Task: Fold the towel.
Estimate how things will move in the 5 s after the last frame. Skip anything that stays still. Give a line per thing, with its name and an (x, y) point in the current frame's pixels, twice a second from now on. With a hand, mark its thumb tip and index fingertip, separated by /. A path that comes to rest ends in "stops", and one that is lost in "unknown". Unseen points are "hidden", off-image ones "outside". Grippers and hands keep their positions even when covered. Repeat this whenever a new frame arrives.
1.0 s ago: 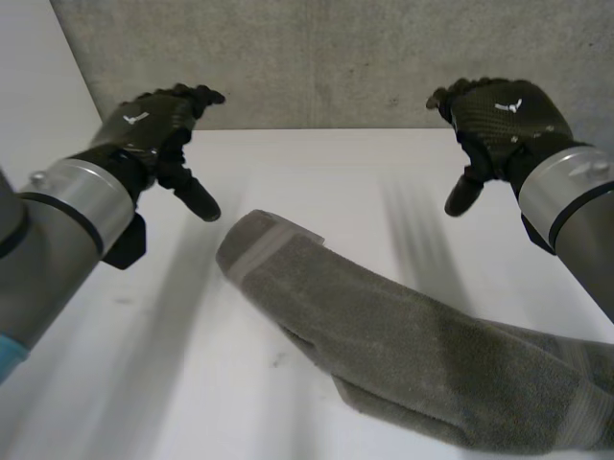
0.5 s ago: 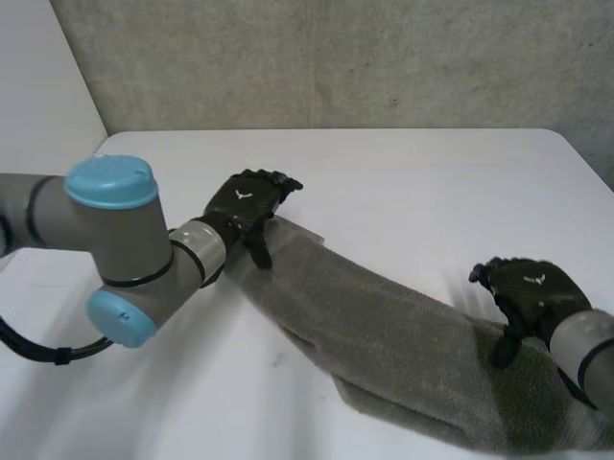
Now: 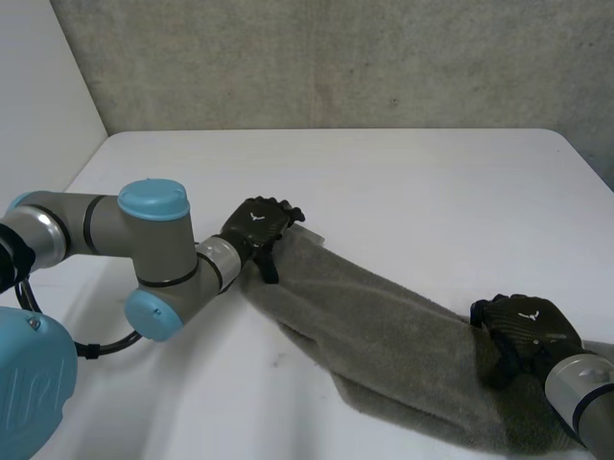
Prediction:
gray towel: (432, 353) (384, 276) (319, 172) (303, 278) (311, 296) (309, 296) (309, 297) (305, 294) (305, 295) (308, 296) (303, 286)
left hand: (272, 280)/(302, 218) (255, 210)/(271, 181) (196, 163)/(207, 139) (180, 324)/(196, 277) (173, 323)/(194, 233) (195, 291)/(219, 240) (194, 292)/(214, 261) (186, 275)/(206, 249) (184, 284)/(205, 252) (184, 296)/(204, 264) (168, 258)/(188, 225)
right hand: (496, 382)/(476, 322) (507, 271)/(488, 229) (440, 204)/(423, 178) (419, 307)/(395, 264) (450, 308)/(419, 223) (466, 290)/(447, 216) (464, 305)/(445, 233) (464, 305)/(445, 232) (463, 313)/(442, 241) (463, 322)/(440, 251) (467, 307)/(442, 234)

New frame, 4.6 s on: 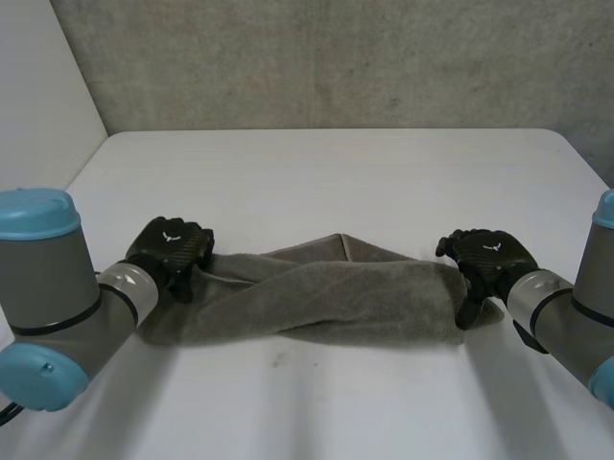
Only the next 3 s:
gray towel: (309, 296) (302, 283) (295, 270) (285, 248) (280, 217) (293, 192) (324, 225)
left hand: (184, 298)/(203, 266) (163, 247)/(185, 214) (138, 203)/(162, 165) (104, 175)/(130, 133) (108, 165)/(129, 136) (142, 195)/(160, 177) (116, 220)/(135, 191)
right hand: (463, 324)/(439, 253) (468, 303)/(443, 230) (454, 282)/(426, 210) (405, 245)/(378, 196) (411, 211)/(395, 184) (408, 218)/(390, 190) (428, 299)/(413, 249)

